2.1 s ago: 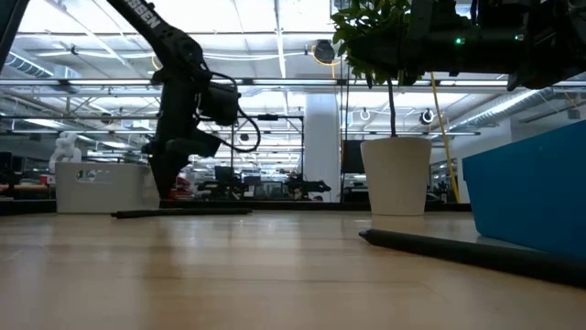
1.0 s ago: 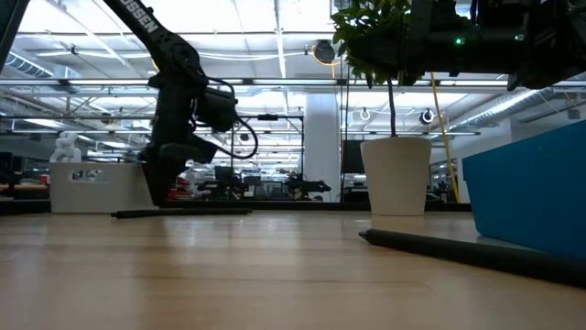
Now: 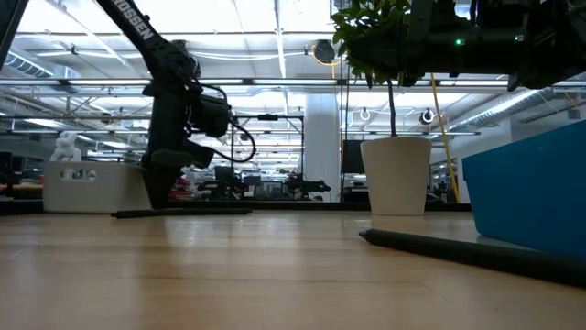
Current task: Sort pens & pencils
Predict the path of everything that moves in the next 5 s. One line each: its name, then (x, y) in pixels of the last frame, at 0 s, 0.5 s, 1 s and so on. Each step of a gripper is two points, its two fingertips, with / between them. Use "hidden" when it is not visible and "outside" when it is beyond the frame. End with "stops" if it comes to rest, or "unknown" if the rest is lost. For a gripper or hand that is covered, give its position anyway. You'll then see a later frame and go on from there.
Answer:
robot's left gripper: (155, 214)/(158, 214) (154, 216)/(156, 218) (155, 217)/(155, 217) (166, 211)/(166, 211) (172, 209)/(172, 209) (182, 204)/(182, 204) (168, 206)/(168, 206) (162, 207)/(162, 207) (162, 207)/(162, 207) (163, 207)/(163, 207) (159, 215)/(159, 215)

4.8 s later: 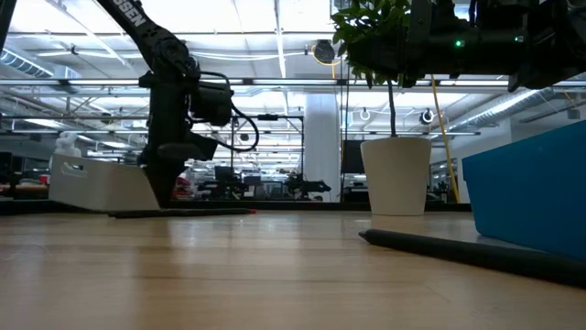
red pencil: (207, 212) (205, 208) (203, 204) (203, 204) (204, 204) (204, 204) (204, 204) (206, 204) (203, 211) (210, 206) (217, 203)
robot's left gripper: (163, 209)/(163, 209) (160, 215)/(160, 215) (160, 216)/(160, 216) (160, 216)/(160, 216) (160, 216)/(160, 216) (160, 216)/(160, 216) (160, 216)/(160, 216) (155, 215)/(155, 215) (144, 214)/(144, 214) (152, 215)/(152, 215) (166, 216)/(166, 216)
robot's right gripper: (347, 48)/(350, 55) (347, 48)/(350, 55) (310, 85)/(315, 88) (280, 151)/(284, 146) (258, 163)/(266, 167) (260, 158)/(268, 165) (244, 162)/(252, 168) (235, 167)/(244, 170) (258, 175)/(265, 175) (266, 136)/(273, 137) (281, 165)/(286, 166)

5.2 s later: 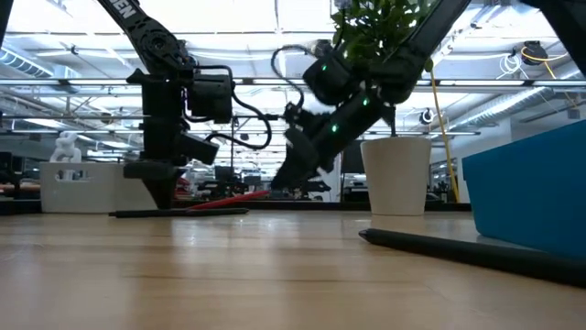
red pencil: (220, 203) (227, 204) (229, 204) (229, 205) (230, 205) (230, 205) (240, 171) (301, 111) (333, 75) (339, 70) (397, 33)
robot's left gripper: (168, 216)/(168, 216) (172, 216)/(172, 216) (172, 216)/(172, 216) (173, 216)/(173, 216) (174, 216)/(173, 217) (173, 210)/(168, 218) (184, 155)/(182, 157) (230, 62)/(225, 51) (219, 72)/(213, 57) stops
robot's right gripper: (275, 182)/(280, 183) (263, 186)/(267, 186) (268, 194)/(273, 194) (269, 193)/(270, 193) (271, 194)/(271, 194) (271, 194)/(271, 194) (278, 170)/(279, 170) (340, 110)/(340, 110) (378, 79)/(378, 80) (379, 81)/(379, 82) (424, 37)/(423, 38)

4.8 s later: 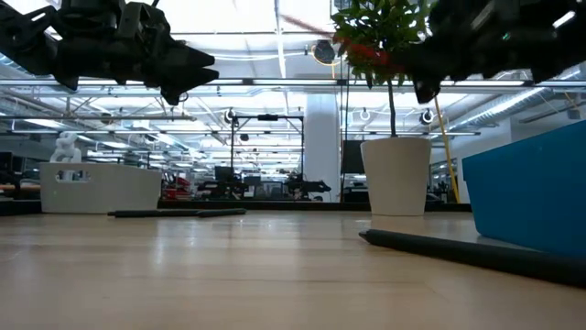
red pencil: (341, 40) (481, 21) hidden hidden hidden hidden hidden hidden hidden hidden hidden
robot's left gripper: (220, 74)/(215, 60) (220, 75)/(215, 62) (219, 77)/(215, 65) (218, 85)/(214, 72) (218, 86)/(213, 72) (218, 84)/(214, 70) (224, 63)/(220, 51) (231, 58)/(228, 47) (227, 61)/(222, 49) (226, 65)/(222, 52) (226, 69)/(221, 58)
robot's right gripper: (386, 58)/(385, 59) (554, 10)/(552, 12) outside outside outside (417, 31)/(418, 34) (398, 50)/(401, 59) (389, 66)/(393, 75) (389, 62)/(392, 71) (404, 120)/(411, 125) (508, 172)/(521, 169)

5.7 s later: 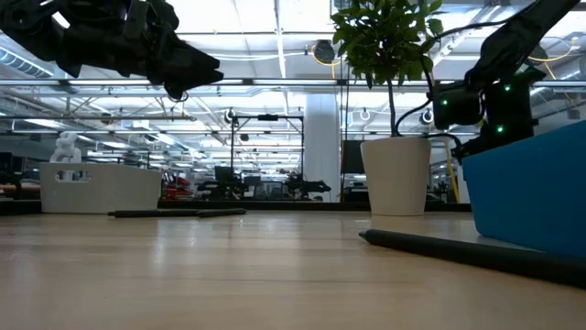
black pen: hidden hidden hidden hidden (502, 219) (502, 219) (502, 219) (501, 219) (500, 219) (499, 219) (457, 219)
robot's right gripper: (517, 208)/(531, 202) (517, 213)/(522, 212) (520, 213)/(521, 213) (496, 201)/(497, 201) (429, 178)/(429, 178) (438, 171)/(439, 175) (458, 187)/(459, 186) (480, 223)/(483, 221) (489, 227)/(489, 226) (469, 215)/(470, 214) (406, 182)/(406, 182)

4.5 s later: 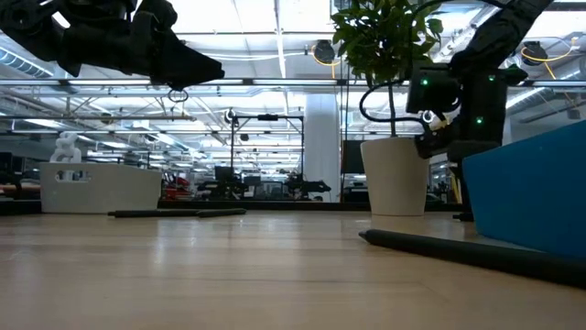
black pen: (499, 219) (457, 219) (457, 219) (457, 219) (456, 218) (455, 217) (434, 196) (387, 146) (333, 74) (318, 48) (297, 44)
robot's left gripper: (226, 74)/(222, 66) (225, 75)/(223, 68) (225, 76)/(223, 70) (225, 76)/(223, 70) (225, 76)/(223, 70) (225, 78)/(223, 71) (225, 78)/(223, 71) (225, 77)/(223, 71) (227, 68)/(225, 62) (227, 55)/(223, 43) (252, 38)/(249, 22)
robot's right gripper: (469, 215)/(470, 214) (406, 182)/(406, 182) (411, 178)/(412, 182) (491, 205)/(487, 205) (522, 232)/(521, 232) (515, 232)/(515, 232) (466, 198)/(466, 198) (386, 141)/(386, 142) (326, 79)/(326, 80) (321, 74)/(321, 75) (302, 64)/(302, 65)

